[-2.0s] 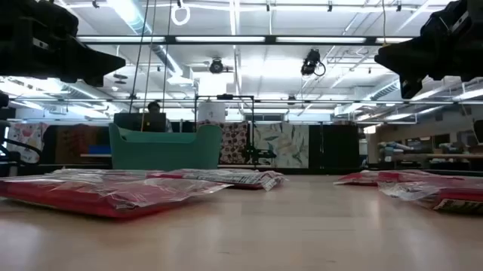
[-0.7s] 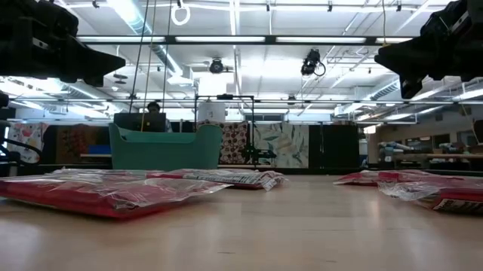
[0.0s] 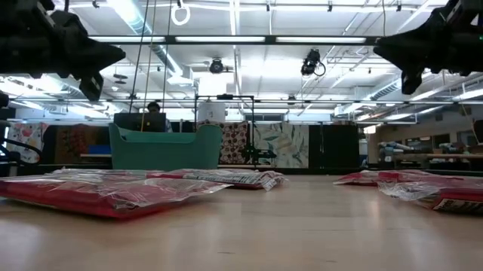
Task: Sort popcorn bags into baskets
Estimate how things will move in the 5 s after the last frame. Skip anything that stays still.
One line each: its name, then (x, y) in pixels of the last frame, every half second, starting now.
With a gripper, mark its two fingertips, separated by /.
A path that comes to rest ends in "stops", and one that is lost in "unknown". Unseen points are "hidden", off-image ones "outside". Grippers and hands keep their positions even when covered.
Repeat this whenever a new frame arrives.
red wrapped popcorn bag: (219, 179) (219, 179) (219, 179) (219, 179) (219, 179) (219, 179) (219, 179) (219, 179) (220, 179) (218, 150) (216, 121)
robot's left gripper: (125, 56)/(124, 54) (125, 33)/(125, 31) (130, 43)/(130, 41) (155, 61)/(155, 59) (157, 76)/(158, 74) (123, 104)/(122, 100) (166, 133)/(158, 137) (179, 157)/(164, 172) (177, 169)/(165, 185) (170, 179)/(169, 180) (186, 125)/(186, 126)
robot's right gripper: (376, 41)/(373, 48) (374, 41)/(373, 48) (358, 43)/(358, 49) (321, 53)/(321, 57) (278, 42)/(279, 45) (251, 56)/(252, 59) (253, 59)/(255, 62) (257, 60)/(260, 63) stops

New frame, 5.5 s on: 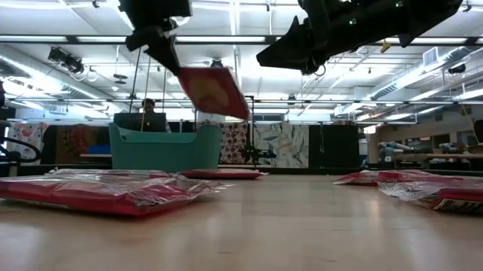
red wrapped popcorn bag: (214, 92) (202, 103) (190, 114) (181, 123) hidden hidden hidden hidden hidden hidden hidden
red wrapped popcorn bag: (222, 174) (222, 174) (222, 174) (222, 174) (222, 174) (222, 174) (222, 174) (222, 174) (222, 174) (222, 173) (221, 163)
robot's left gripper: (180, 73)/(180, 73) (177, 67)/(177, 67) (164, 82)/(164, 82) (162, 108)/(162, 108) (159, 107)/(159, 112) (171, 102)/(170, 97) (194, 120)/(194, 123) (193, 138)/(193, 147) (187, 167)/(185, 179) (184, 177)/(184, 179) (187, 153)/(187, 153)

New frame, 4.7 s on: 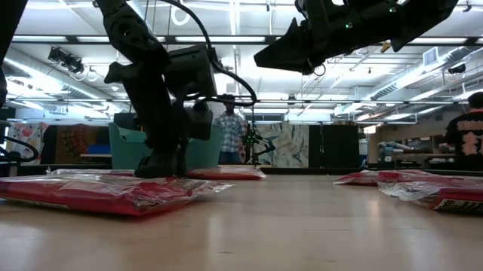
red wrapped popcorn bag: (222, 172) (221, 157) (210, 135) (198, 114) (187, 93) (170, 126) (165, 141) hidden hidden hidden hidden
robot's left gripper: (184, 176)/(184, 176) (185, 136)/(185, 136) (186, 90)/(186, 90) (182, 56)/(182, 56) (163, 72)/(163, 72) (149, 107)/(149, 107) (149, 122)/(150, 123) (147, 108)/(149, 109) (125, 100)/(124, 93) (95, 116)/(77, 114) (59, 146)/(36, 152)

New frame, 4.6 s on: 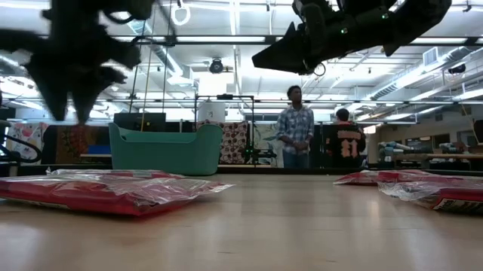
red wrapped popcorn bag: (113, 176) (113, 176) (113, 176) (114, 176) (120, 160) (139, 121) (160, 87) (176, 99) (174, 125) (155, 141) hidden
robot's left gripper: (77, 127)/(54, 127) (55, 151)/(31, 158) (55, 166)/(31, 176) (55, 174)/(40, 181) (57, 156)/(56, 156) (123, 85)/(123, 85) (156, 60)/(156, 60) (177, 75)/(177, 75) (172, 106)/(172, 106) (155, 110)/(151, 113) (195, 83)/(196, 81)
robot's right gripper: (252, 60)/(254, 64) (252, 62)/(253, 66) (251, 61)/(252, 64) (252, 62)/(253, 66) (252, 62)/(253, 66) (252, 61)/(252, 65) (252, 60)/(252, 64) (251, 59)/(252, 63) (252, 57)/(252, 61) (252, 55)/(252, 60) (269, 101)/(270, 101)

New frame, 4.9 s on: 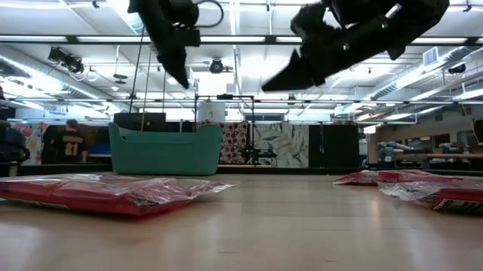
red wrapped popcorn bag: (376, 178) (376, 178) (376, 178) (376, 178) (376, 178) (376, 178) (378, 178) (380, 178) (358, 168) (307, 145) (247, 114)
robot's left gripper: (189, 87)/(190, 85) (216, 78)/(218, 76) (208, 81)/(208, 79) (207, 73)/(209, 69) (207, 73)/(209, 68) (207, 72)/(209, 68) (207, 72)/(209, 68) (210, 64)/(212, 59) (205, 61)/(204, 56) (181, 50)/(179, 42) (167, 48)/(165, 40)
robot's right gripper: (263, 91)/(265, 92) (292, 127)/(293, 128) (307, 144)/(309, 142) (351, 173)/(346, 164) (357, 172)/(352, 167) (344, 173)/(341, 168) (361, 176)/(358, 168) (376, 185)/(373, 178) (358, 173)/(358, 172) (289, 118)/(289, 118) (241, 78)/(241, 78)

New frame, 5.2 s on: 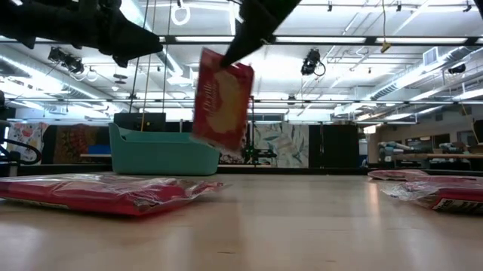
red wrapped popcorn bag: (223, 102) (198, 100) (173, 99) (154, 102) (160, 122) hidden hidden hidden hidden hidden hidden
robot's left gripper: (162, 47)/(160, 39) (147, 34)/(144, 26) (143, 26)/(140, 18) (143, 28)/(140, 20) (142, 35)/(139, 26) (142, 35)/(139, 26) (143, 37)/(140, 29) (143, 37)/(143, 31) (151, 29)/(152, 24) (165, 31)/(167, 29) (173, 40)/(176, 38)
robot's right gripper: (221, 65)/(221, 65) (196, 37)/(196, 37) (167, 52)/(167, 52) (158, 79)/(159, 79) (170, 101)/(170, 102) (198, 114)/(202, 116) (225, 91)/(229, 92) (257, 82)/(261, 82) (289, 94)/(291, 92) (322, 124)/(325, 124) (364, 137)/(364, 138)

